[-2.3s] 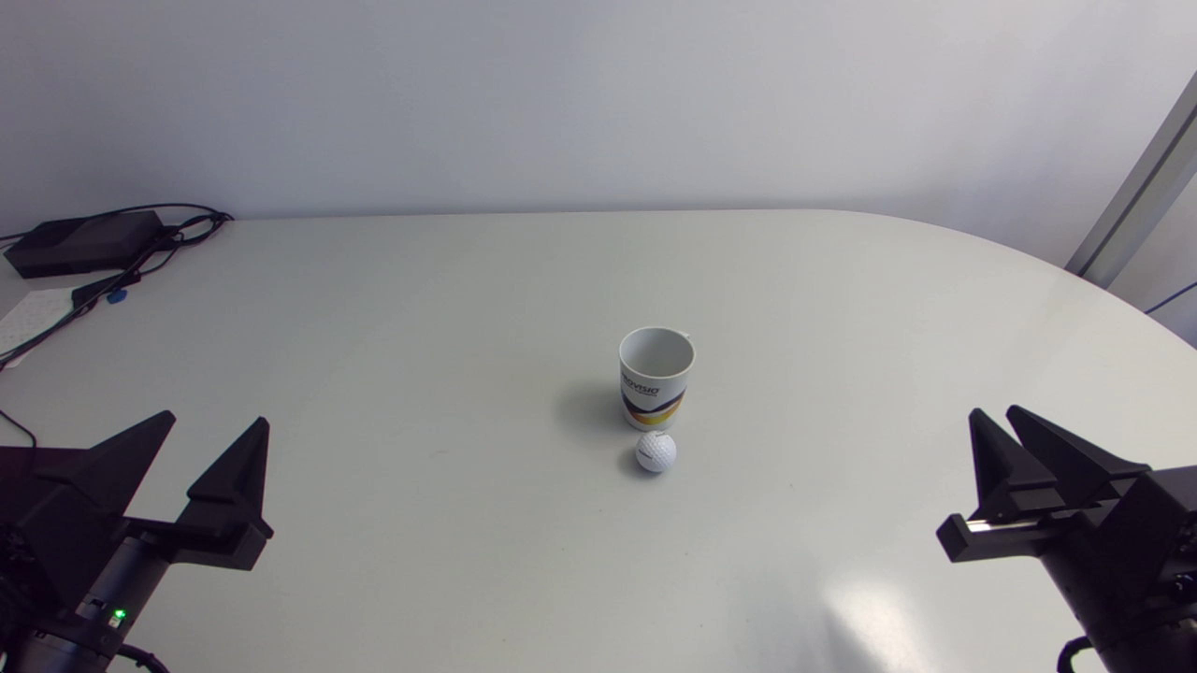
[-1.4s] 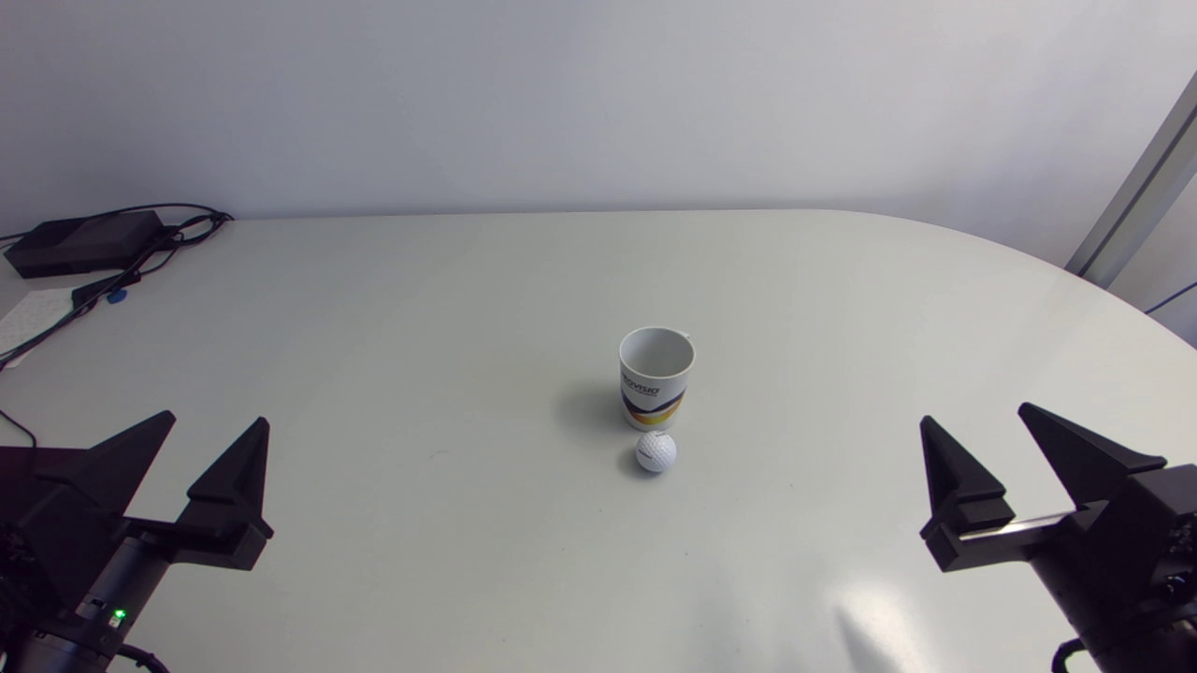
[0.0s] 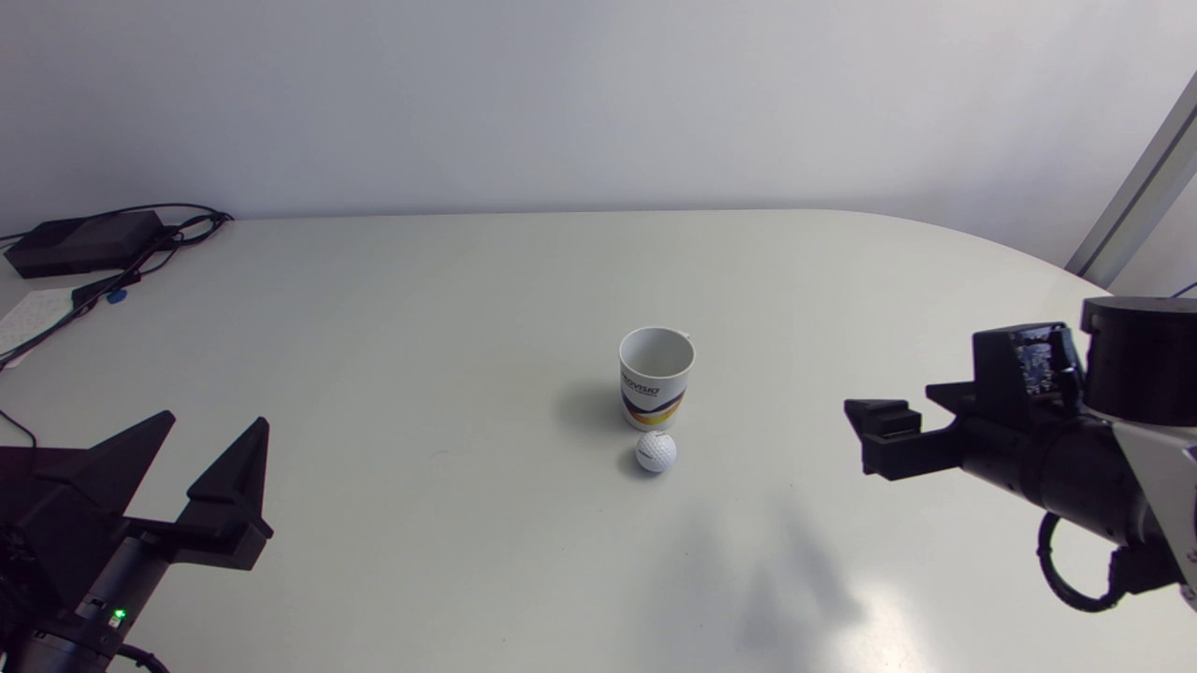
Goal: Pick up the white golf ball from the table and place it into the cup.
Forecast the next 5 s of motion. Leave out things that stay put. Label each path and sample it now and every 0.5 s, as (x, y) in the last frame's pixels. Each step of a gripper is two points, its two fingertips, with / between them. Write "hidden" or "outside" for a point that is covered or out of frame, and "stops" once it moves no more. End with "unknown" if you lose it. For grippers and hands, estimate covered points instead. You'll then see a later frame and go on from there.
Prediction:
robot's right gripper: (839, 411)/(926, 395) (788, 441)/(864, 431) (728, 471)/(795, 457) (689, 481)/(755, 463) (658, 462)/(725, 429) (631, 455)/(701, 425) (626, 463)/(695, 434) (627, 455)/(697, 429) (627, 455)/(696, 429) (629, 465)/(699, 439) (625, 468)/(694, 443)

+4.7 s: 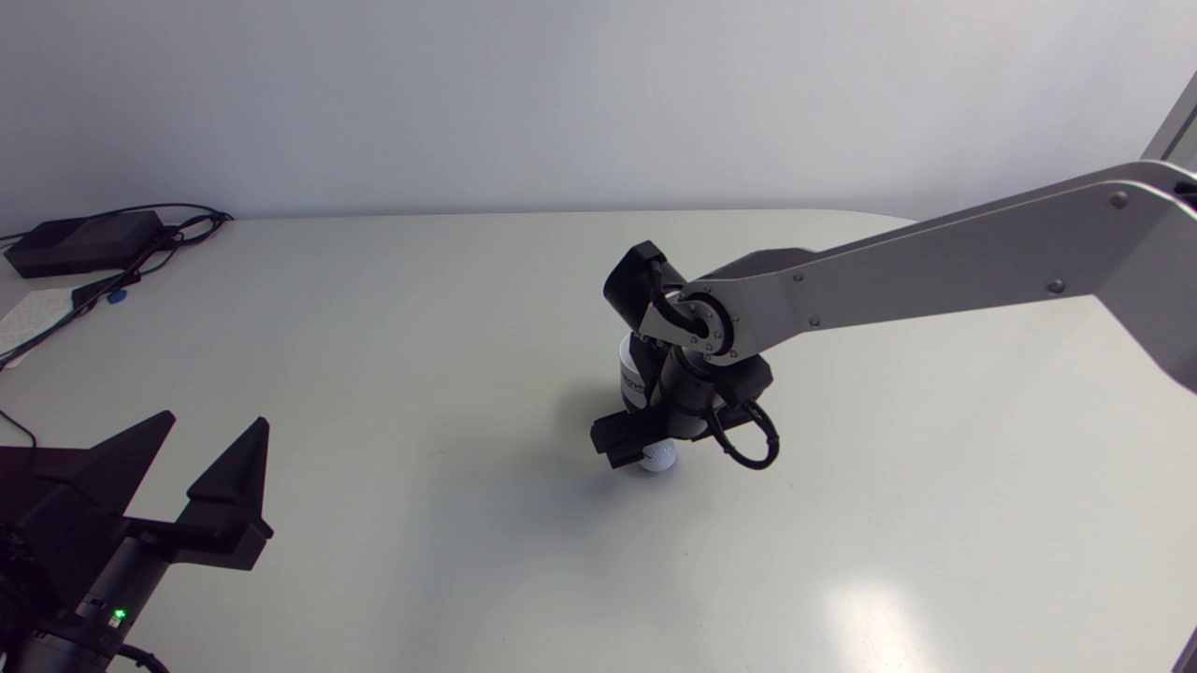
white golf ball: (656, 452) (656, 452) (656, 452) (656, 452) (656, 452) (656, 452) (656, 452) (656, 452) hidden hidden (652, 343)
robot's right gripper: (627, 467)/(697, 442) (626, 468)/(691, 444) (629, 467)/(684, 447) (634, 476)/(685, 458) (632, 471)/(679, 454) (636, 475)/(678, 459) (637, 470)/(676, 456) (641, 471)/(676, 458) (645, 434)/(683, 420) (650, 362)/(690, 350) (631, 361)/(666, 350)

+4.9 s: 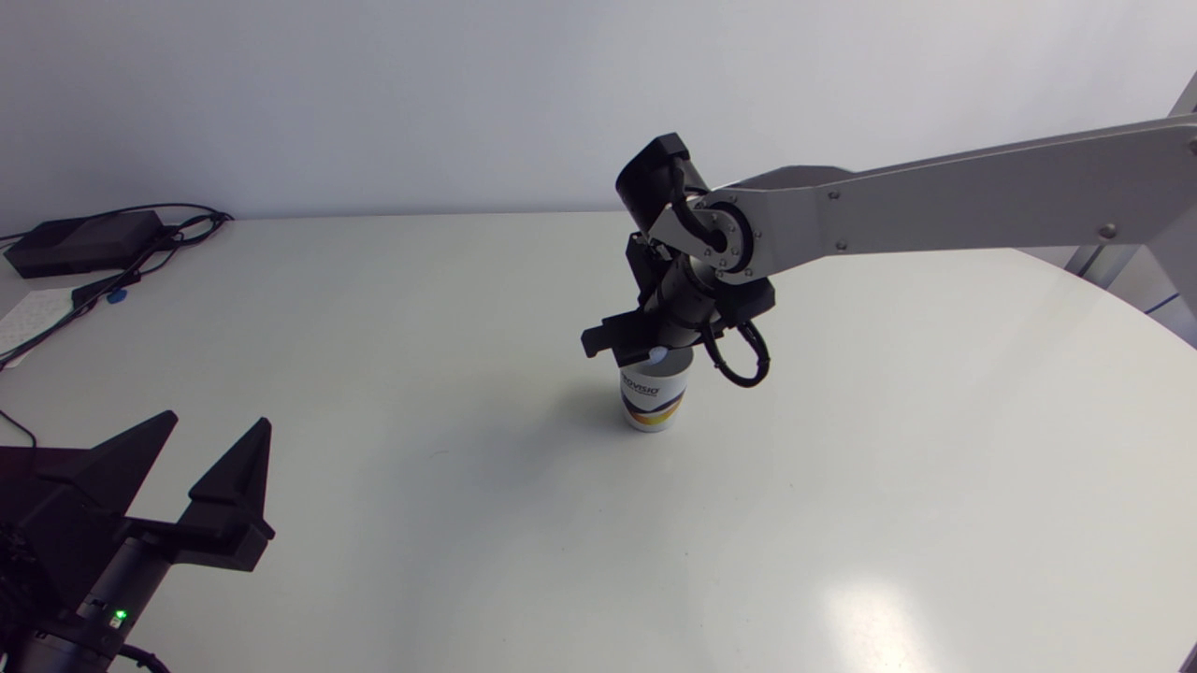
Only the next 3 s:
robot's right gripper: (628, 362)/(664, 351) (640, 356)/(675, 346) (627, 360)/(687, 343) (654, 310)/(731, 290) (820, 254)/(919, 244) (933, 299)/(1048, 294) (946, 358)/(1063, 350)

